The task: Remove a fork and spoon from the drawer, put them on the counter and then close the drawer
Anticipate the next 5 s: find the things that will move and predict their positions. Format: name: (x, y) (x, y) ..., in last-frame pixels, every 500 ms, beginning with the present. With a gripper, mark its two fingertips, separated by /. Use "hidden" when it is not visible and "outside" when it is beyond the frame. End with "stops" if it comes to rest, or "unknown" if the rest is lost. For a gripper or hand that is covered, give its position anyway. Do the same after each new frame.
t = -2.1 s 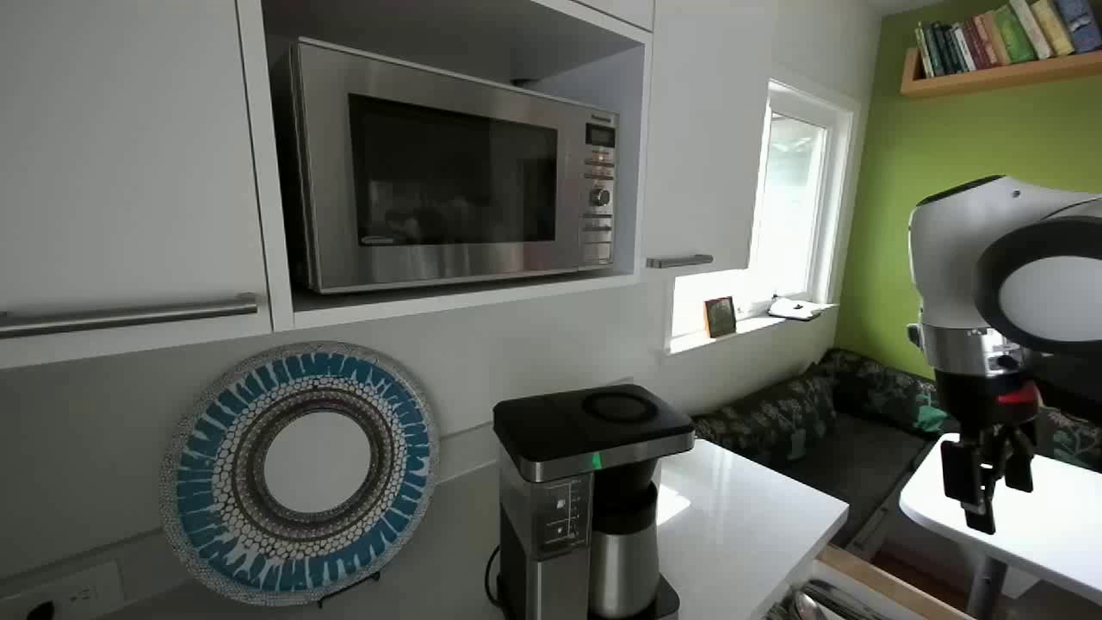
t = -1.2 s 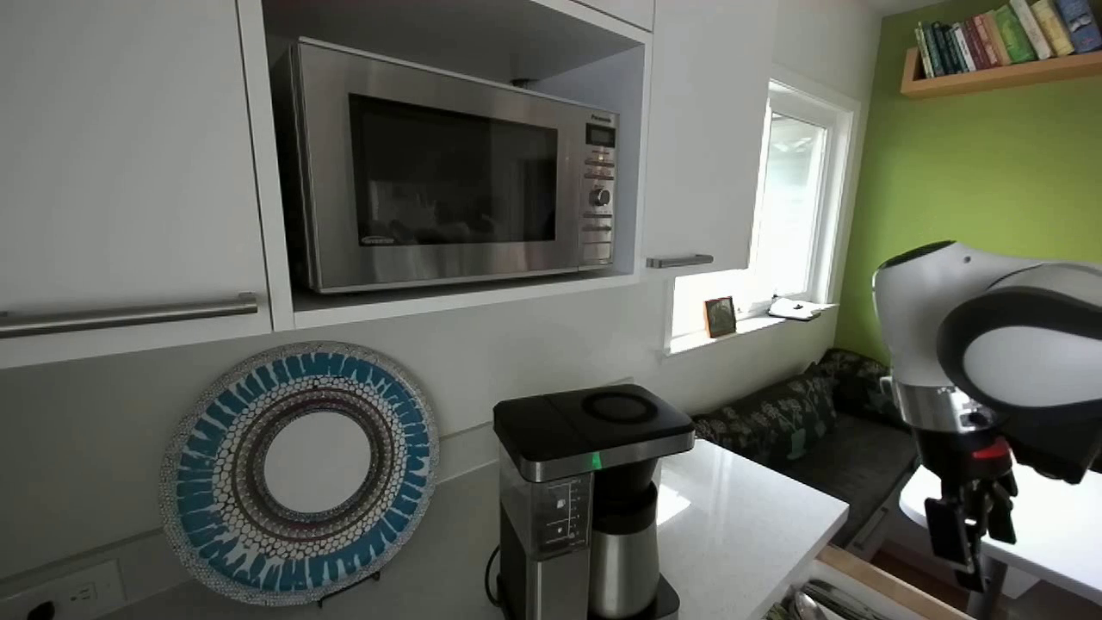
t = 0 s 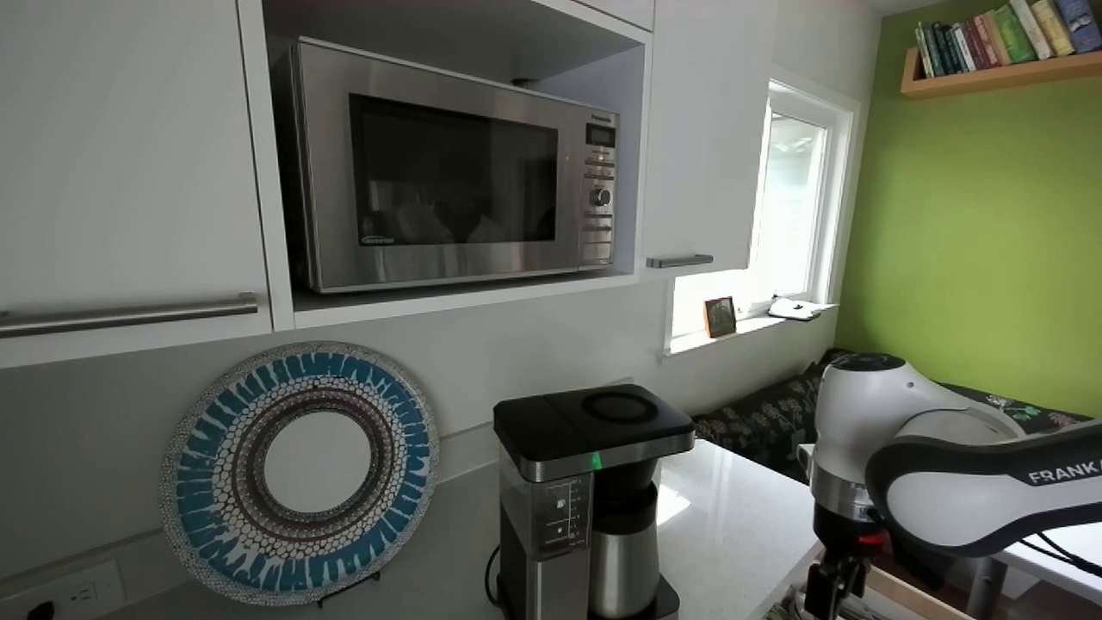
gripper: (852, 594)/outside outside outside outside outside outside outside outside outside outside outside

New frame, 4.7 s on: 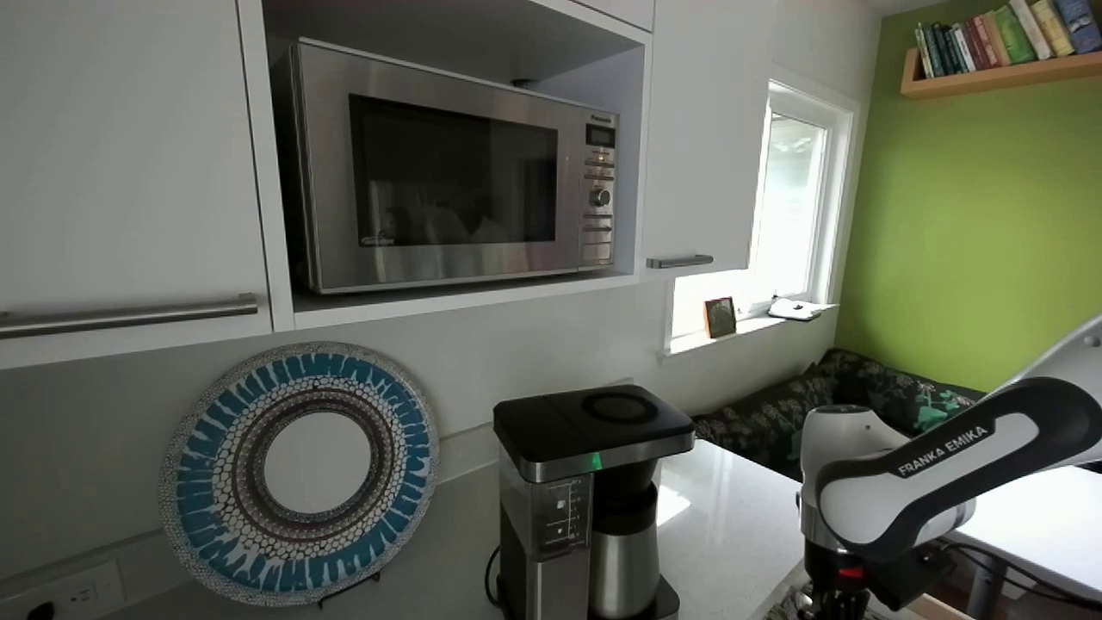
silver fork: hidden hidden hidden (768, 529) (739, 529) (735, 550) stops
gripper: outside outside (801, 553)/(797, 554) (760, 491)/(756, 490) (736, 511)/(731, 509) (737, 537)/(732, 535) (741, 548)/(736, 546) (767, 529)/(734, 521) (824, 556)/(779, 558) (849, 587)/(809, 598) outside

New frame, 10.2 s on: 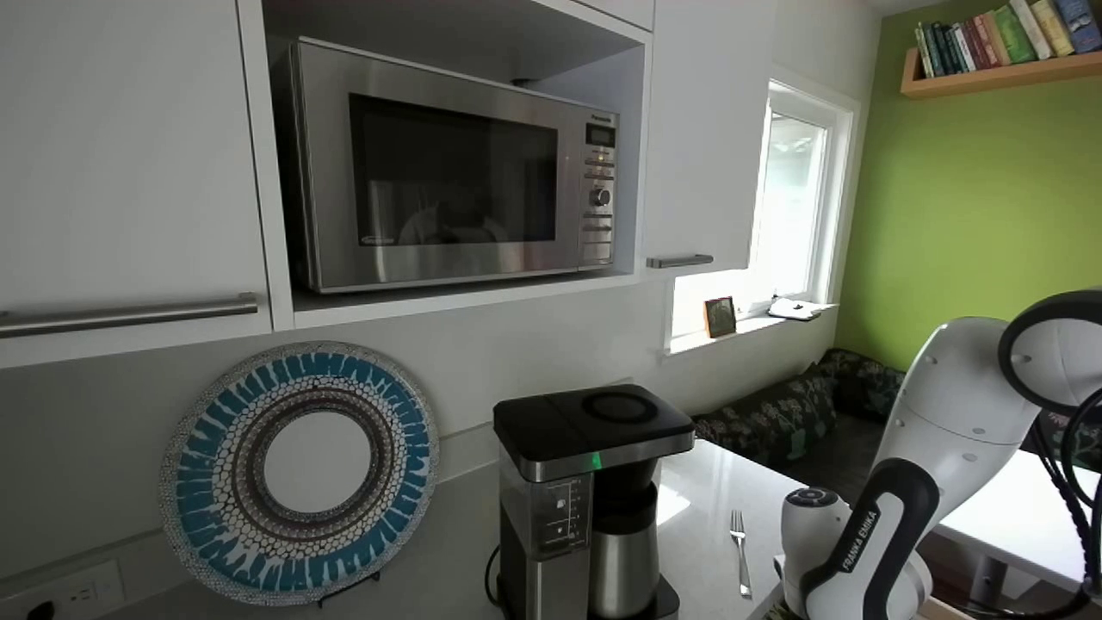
silver spoon: hidden hidden hidden hidden hidden hidden hidden hidden hidden (859, 587) (845, 536)
gripper: outside outside outside outside outside outside outside outside (865, 611)/(863, 612) (859, 602)/(857, 602) (841, 527)/(839, 526)

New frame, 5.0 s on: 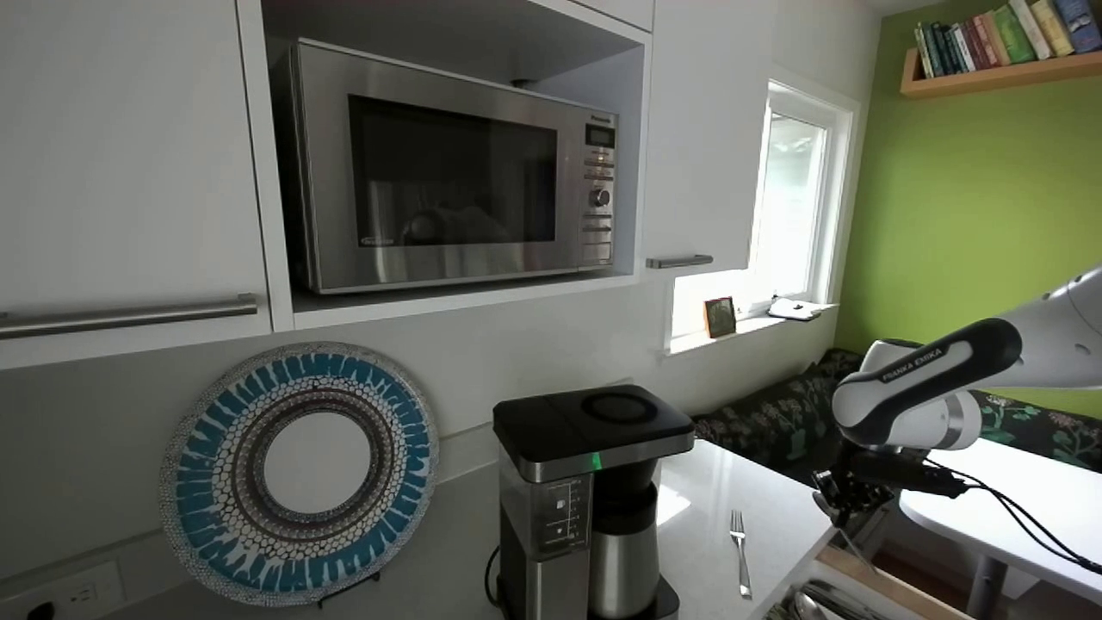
silver spoon: (845, 536) (793, 527) (756, 529) stops
gripper: (841, 527)/(839, 526) (792, 519)/(790, 518) (757, 527)/(755, 525) (761, 529)/(748, 521) (805, 524)/(765, 505) (895, 560)/(842, 551) (919, 574)/(868, 570) (980, 604)/(943, 612) outside outside outside

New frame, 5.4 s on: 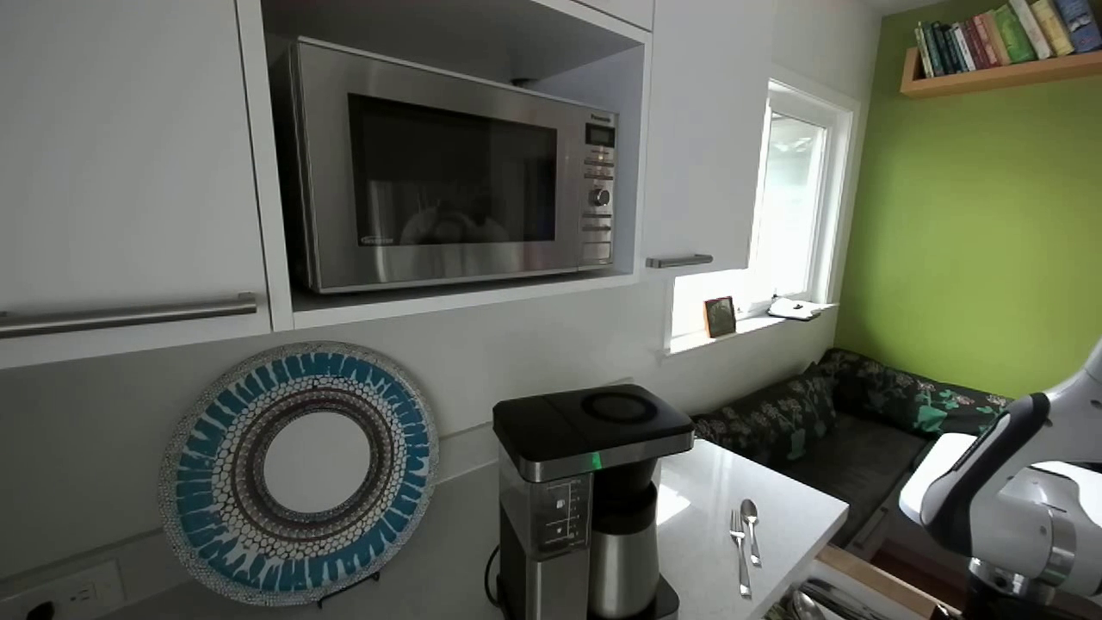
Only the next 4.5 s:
wooden cutlery drawer: (847, 606) (835, 602) (821, 597) (805, 593) (799, 591) (799, 591) (794, 589) (784, 585) (771, 580) (770, 579)
gripper: outside outside (904, 604)/(861, 592) (870, 593)/(833, 586) (885, 599)/(861, 601) (873, 612)/(869, 613) (859, 618)/(859, 618) (838, 608)/(838, 608) (810, 587)/(809, 587) (834, 597)/(827, 599)

